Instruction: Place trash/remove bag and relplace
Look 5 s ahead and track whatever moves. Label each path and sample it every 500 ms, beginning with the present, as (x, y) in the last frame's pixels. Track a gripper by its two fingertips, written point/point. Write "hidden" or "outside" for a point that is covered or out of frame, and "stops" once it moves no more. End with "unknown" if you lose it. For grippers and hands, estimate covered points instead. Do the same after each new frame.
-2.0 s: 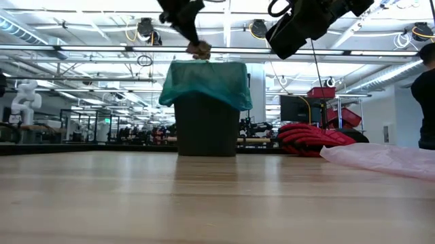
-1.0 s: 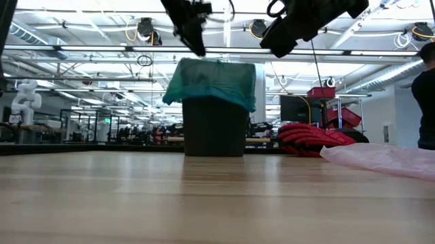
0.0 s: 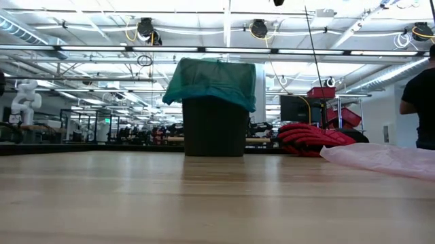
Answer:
robot's left gripper: outside outside outside outside outside outside outside (132, 11)/(132, 10) outside outside outside

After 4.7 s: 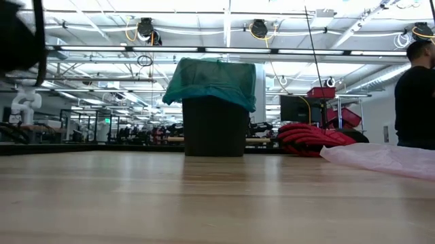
black trash bin: (215, 108) (215, 108) (215, 108) (215, 108) (215, 108) (215, 108) (218, 103) (222, 95) stops
green trash bag: (211, 83) (211, 83) (211, 83) (211, 83) (211, 83) (212, 81) (216, 73) (222, 59) stops
long brown paper scrap: hidden (15, 139) (115, 43) (173, 11) hidden hidden hidden hidden hidden hidden hidden
robot's left gripper: outside outside (126, 20)/(126, 20) (189, 4)/(189, 4) (213, 58)/(214, 57) (208, 74)/(212, 69) (211, 68)/(211, 67) (204, 29)/(204, 29) (153, 4)/(153, 4) outside outside
robot's right gripper: outside outside outside outside outside outside outside/(248, 6) outside/(248, 6) (268, 27)/(269, 38) (256, 53)/(257, 65) (256, 69)/(258, 81)

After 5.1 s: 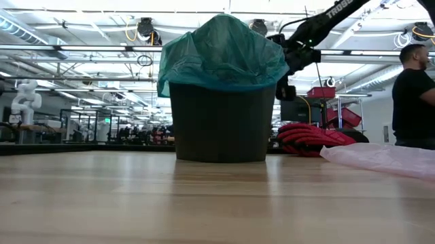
green trash bag: (221, 59) (222, 58) (218, 52) (217, 50) (217, 50) (218, 50) (218, 50) (218, 49) stops
robot's left gripper: outside outside outside (151, 28)/(151, 28) (166, 29)/(171, 22) outside (149, 2)/(149, 1) outside (156, 39)/(156, 39) (183, 65)/(183, 65) (188, 57)/(188, 57)
robot's right gripper: (257, 73)/(260, 84) (251, 75)/(253, 87) (244, 40)/(244, 41) (240, 30)/(240, 30) (239, 27)/(239, 27) (240, 28)/(240, 28) (241, 25)/(241, 25) (236, 15)/(236, 15) (232, 6)/(232, 6) (230, 5)/(233, 16) outside

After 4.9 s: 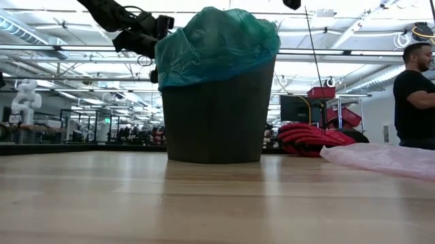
black trash bin: (216, 93) (216, 93) (216, 93) (216, 93) (216, 93) (214, 93) (206, 91) stops
green trash bag: (215, 48) (215, 48) (215, 48) (215, 48) (215, 48) (211, 47) (198, 40) (200, 38) stops
robot's left gripper: (188, 59)/(188, 59) (189, 54)/(189, 54) (189, 54)/(189, 54) (189, 53)/(189, 53) (188, 53)/(188, 53) (188, 53)/(188, 53) (188, 53)/(188, 53) (187, 49)/(187, 49) (184, 40)/(184, 40) stops
robot's right gripper: outside outside outside (276, 19)/(281, 26) (274, 51)/(284, 66) (256, 59)/(267, 75) (241, 22)/(242, 25) outside outside outside outside

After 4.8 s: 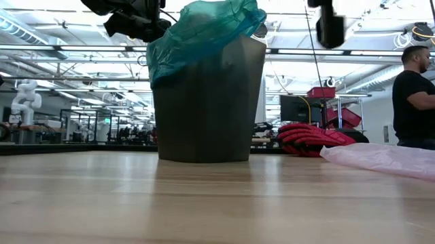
green trash bag: (201, 37) (199, 36) (196, 36) (195, 34) (194, 31) (193, 28) stops
robot's left gripper: (183, 40)/(183, 40) (182, 41)/(182, 41) (182, 41)/(182, 41) (182, 41)/(182, 41) (182, 43)/(182, 43) (170, 41)/(170, 41) (164, 23)/(164, 23) (162, 21)/(162, 21) outside outside (155, 66)/(155, 66)
robot's right gripper: outside (255, 6)/(257, 12) (249, 19)/(260, 45) outside outside outside outside outside outside outside outside

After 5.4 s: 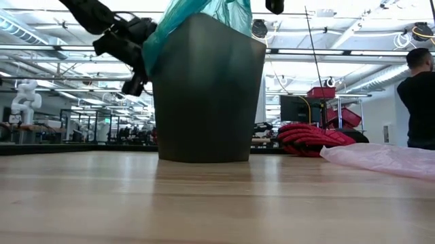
black trash bin: (206, 91) (217, 85) (227, 79) (232, 79) (235, 79) stops
green trash bag: (194, 26) (196, 20) (198, 16) (202, 15) (205, 14) (206, 16) (206, 16) (206, 16) (207, 14) (210, 12) (212, 10)
robot's left gripper: (171, 75)/(171, 75) (168, 13)/(168, 13) (156, 50)/(160, 42) (185, 56)/(189, 39) outside (164, 35)/(164, 35) (177, 44)/(177, 43) (190, 54)/(189, 39) (198, 44)/(195, 28) (205, 52)/(205, 40) outside

